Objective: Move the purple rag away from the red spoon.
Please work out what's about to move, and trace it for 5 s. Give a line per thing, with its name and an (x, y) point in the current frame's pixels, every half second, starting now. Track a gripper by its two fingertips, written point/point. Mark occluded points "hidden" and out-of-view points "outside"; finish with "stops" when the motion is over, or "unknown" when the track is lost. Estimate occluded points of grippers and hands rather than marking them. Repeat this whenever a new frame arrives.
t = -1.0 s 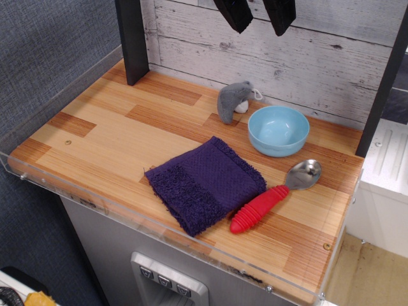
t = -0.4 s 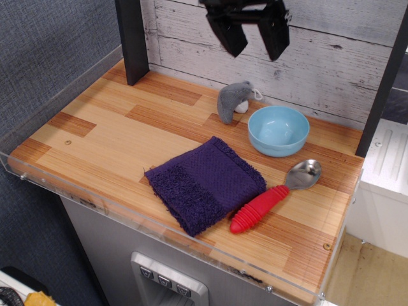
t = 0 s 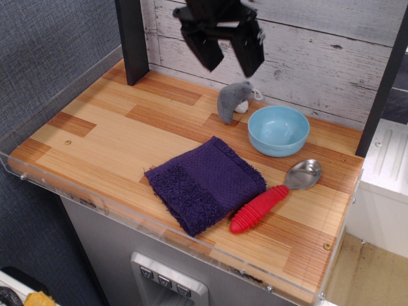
purple rag: (205, 184) (205, 184) (205, 184) (209, 180) (215, 173) (185, 156) (150, 140) (141, 120) stops
black robot gripper: (211, 71)/(249, 77) (191, 117)/(225, 132) (170, 163)/(202, 187) (181, 164)/(214, 187) (195, 161)/(228, 184) (165, 147)/(198, 164) (128, 134)/(163, 146) (120, 115)/(155, 125) (120, 115)/(155, 124) (124, 89)/(160, 99) (127, 61)/(164, 71)

